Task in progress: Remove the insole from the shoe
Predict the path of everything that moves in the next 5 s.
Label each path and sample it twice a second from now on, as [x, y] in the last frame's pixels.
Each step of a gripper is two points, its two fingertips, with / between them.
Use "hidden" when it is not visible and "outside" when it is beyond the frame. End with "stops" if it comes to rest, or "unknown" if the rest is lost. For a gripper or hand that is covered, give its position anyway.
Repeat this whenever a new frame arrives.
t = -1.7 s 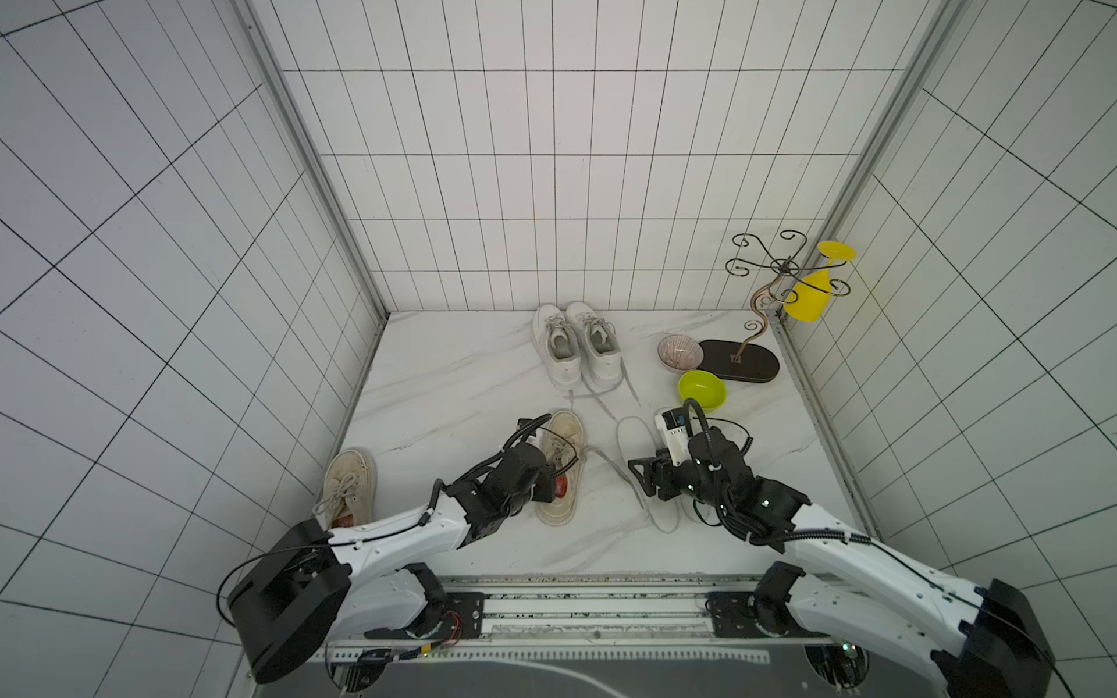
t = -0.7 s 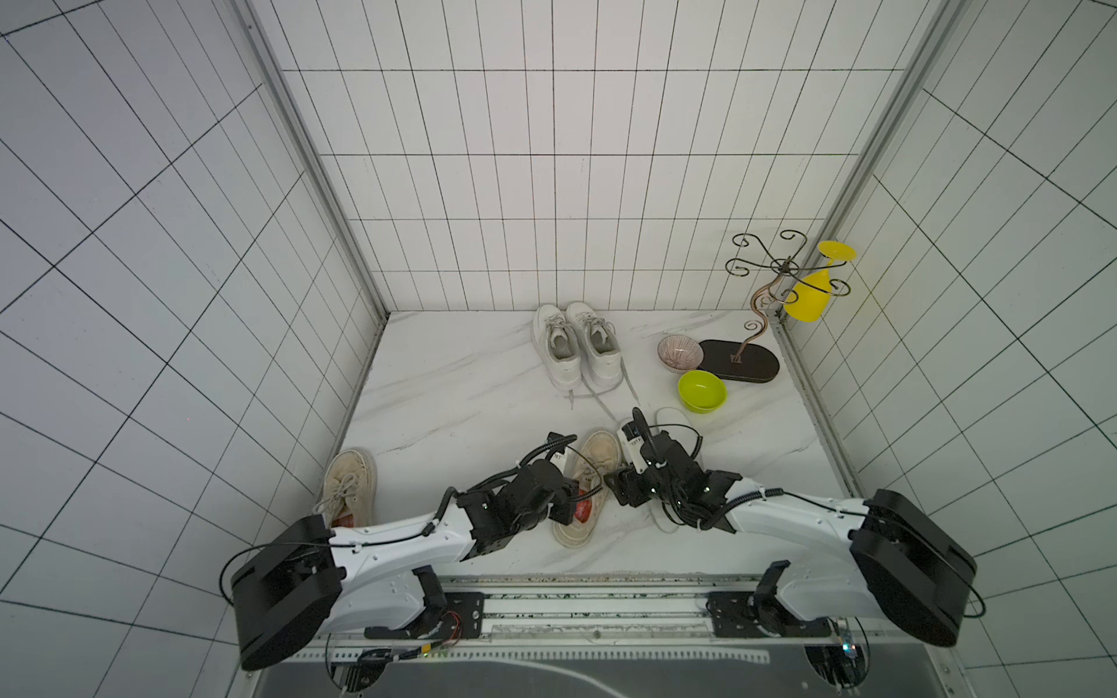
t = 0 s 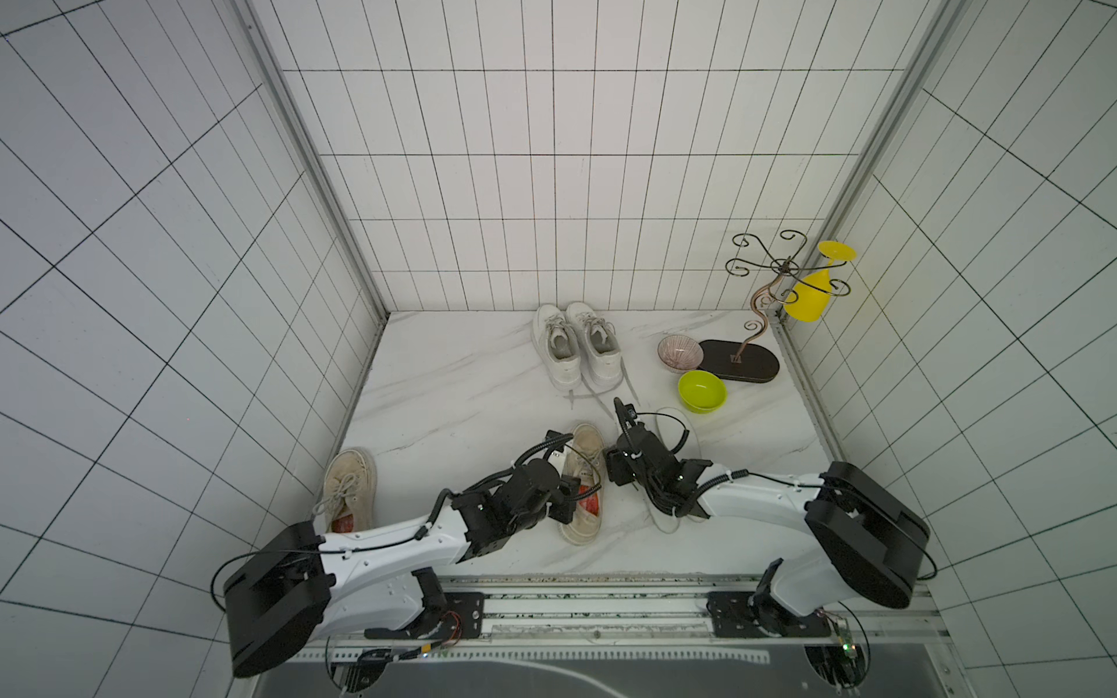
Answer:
beige lace-up sneaker: [583, 482] [577, 483] [571, 485] [564, 483] [564, 462] [578, 458] [579, 464] [578, 471] [579, 473] [579, 468] [580, 464]
orange-red insole: [585, 489] [578, 489] [571, 490] [563, 490] [567, 468] [580, 465] [582, 469] [581, 476] [581, 478] [582, 472] [583, 467]
robot's left gripper: [579, 482]/[579, 482] [576, 481]/[576, 481] [567, 484]/[568, 484] [553, 482]/[554, 482] [562, 458]/[562, 458] [575, 457]/[575, 457] [563, 465]/[564, 465] [568, 475]/[568, 475] [570, 477]/[570, 477] [567, 475]/[569, 475] [548, 453]/[575, 454]
robot's right gripper: [606, 451]/[633, 443] [613, 422]/[648, 419] [643, 405]/[678, 410] [637, 394]/[670, 398] [580, 448]/[605, 439] [583, 462]/[595, 457] [611, 450]/[613, 450] [593, 469]/[610, 461] [586, 486]/[611, 471] [587, 464]/[610, 452] [588, 456]/[603, 449]

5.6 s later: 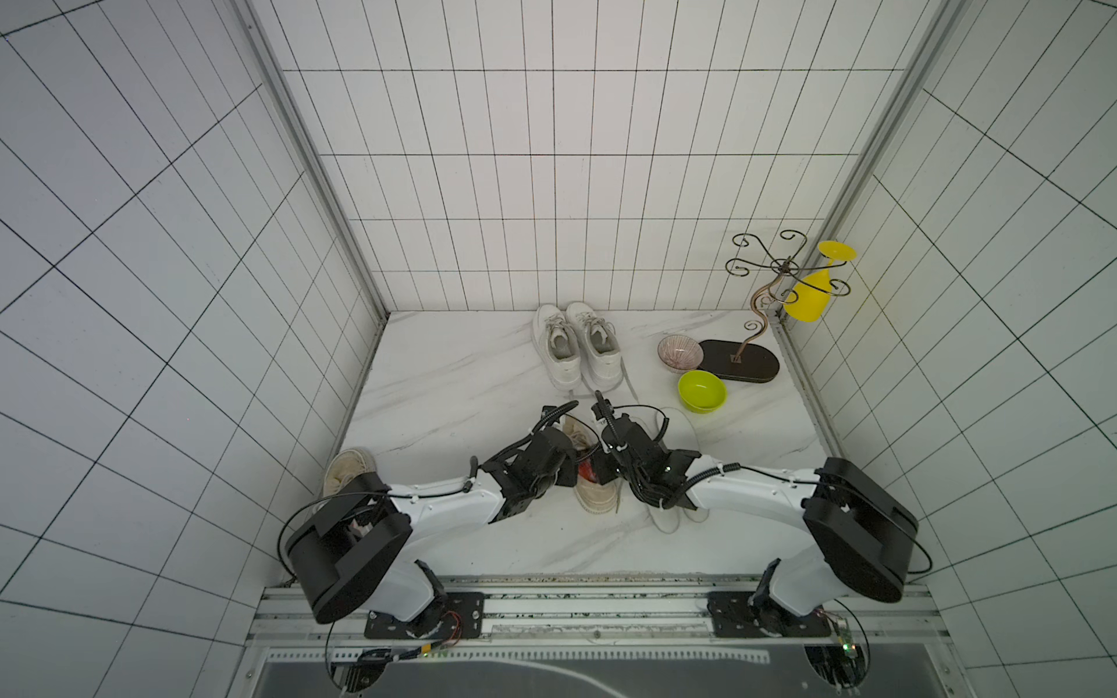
robot's right gripper: [588, 450]/[599, 444] [584, 453]/[595, 448] [586, 471]/[596, 467] [587, 466]/[610, 459] [582, 464]/[603, 457] [589, 457]/[594, 456] [589, 456]/[593, 454] [588, 458]/[591, 457] [580, 470]/[583, 467] [590, 469]/[593, 467] [602, 470]/[604, 467]

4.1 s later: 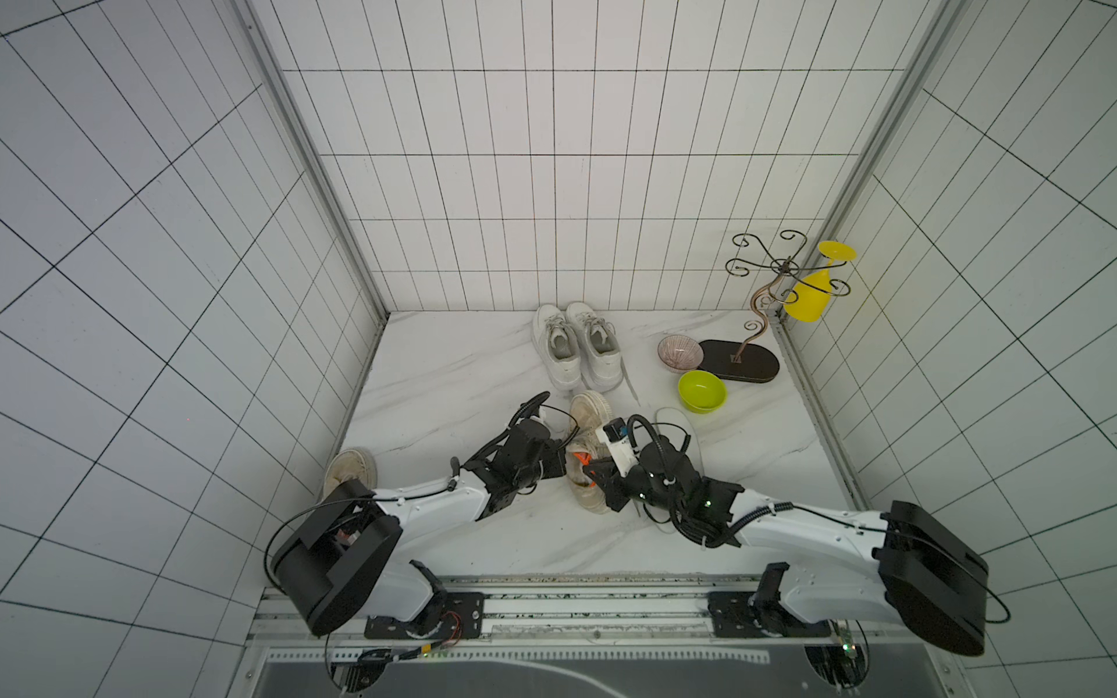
beige lace-up sneaker: [592, 452] [593, 455] [594, 458] [587, 460] [545, 454] [503, 449] [491, 438] [495, 401] [499, 365] [511, 363] [511, 363]
orange-red insole: [588, 459] [589, 461] [591, 464] [593, 467] [598, 470] [603, 472] [603, 477] stops
robot's left gripper: [560, 450]/[561, 450] [565, 447]/[565, 447] [567, 446]/[568, 446] [558, 448]/[559, 448] [515, 446]/[516, 446] [486, 441]/[487, 441] [474, 432]/[474, 432] [477, 401]/[478, 401] [498, 347]/[499, 347] [489, 352]/[508, 346] [424, 402]/[457, 386]
robot's right gripper: [582, 470]/[585, 468] [593, 472]/[595, 470] [602, 470]/[604, 468] [595, 475]/[597, 472] [607, 461]/[610, 459] [605, 481]/[608, 480] [600, 482]/[603, 481] [589, 468]/[619, 458] [604, 448]/[635, 441] [612, 448]/[645, 440] [625, 441]/[660, 435]

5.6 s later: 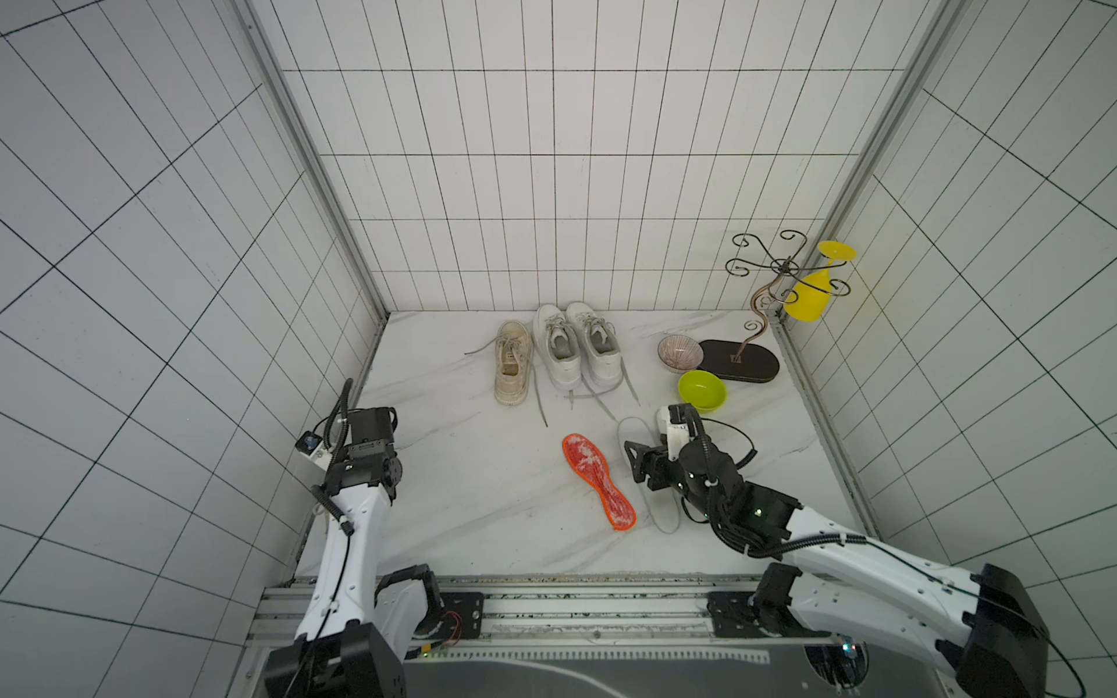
beige lace-up sneaker: hidden hidden [375, 501] [450, 490] [489, 482] [505, 477] [521, 472] [529, 470] [539, 470] stops
orange-red insole: hidden hidden hidden [480, 492] [489, 489] [505, 484] [521, 479] [528, 477] [537, 477] [545, 475] [546, 475]
robot's left gripper: [336, 497]/[363, 459] [347, 502]/[366, 473] [385, 475]/[385, 474] [467, 461]/[467, 461] [531, 459]/[532, 458] [507, 442]/[533, 434] [481, 480]/[510, 474] [508, 484]/[517, 483] [526, 476]/[526, 476] [530, 471]/[531, 471] [532, 470]/[533, 470]
robot's right gripper: [626, 444]/[660, 437] [627, 445]/[662, 439] [628, 447]/[662, 441] [627, 449]/[661, 443] [626, 451]/[660, 445] [622, 458]/[654, 451] [610, 464]/[641, 456] [608, 465]/[639, 457] [592, 471]/[615, 460] [565, 480]/[575, 473] [546, 474]/[555, 467]

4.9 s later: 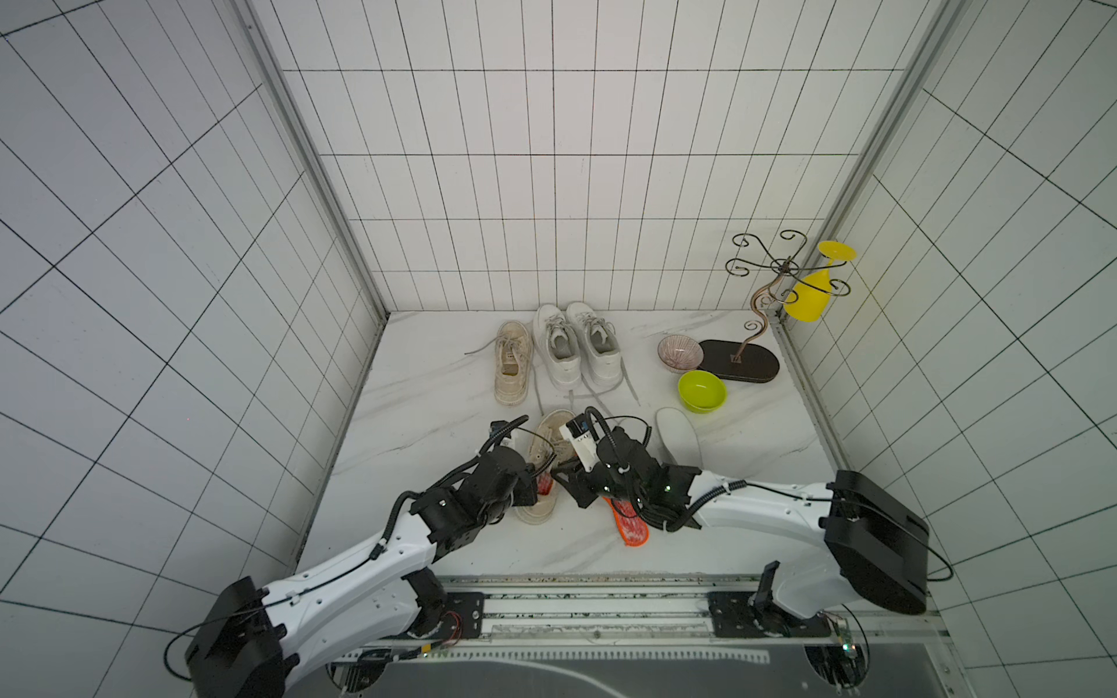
robot's right gripper: [550, 475]/[557, 469] [541, 471]/[552, 463] [549, 460]/[552, 458] [552, 453]/[554, 452] [562, 458]/[564, 458] [560, 471]/[562, 470] [557, 469]/[565, 464] [562, 460]/[566, 458] [583, 449]/[584, 448] [613, 428]/[615, 428] [628, 428]/[629, 427]

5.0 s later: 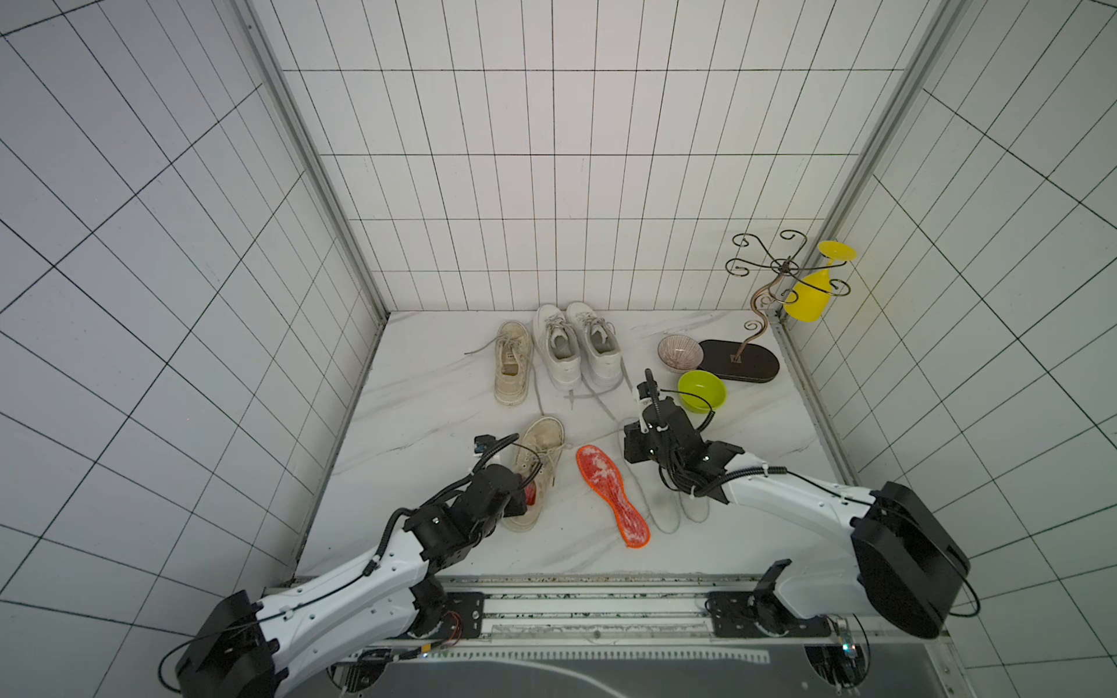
robot's right gripper: [628, 428]/[629, 427] [618, 431]/[626, 429] [582, 459]/[600, 448] [560, 476]/[572, 466] [571, 455]/[572, 454] [621, 416]/[623, 415] [642, 415]/[643, 415] [597, 440]/[627, 426] [554, 477]/[579, 451] [544, 463]/[565, 441] [549, 450]/[565, 436]

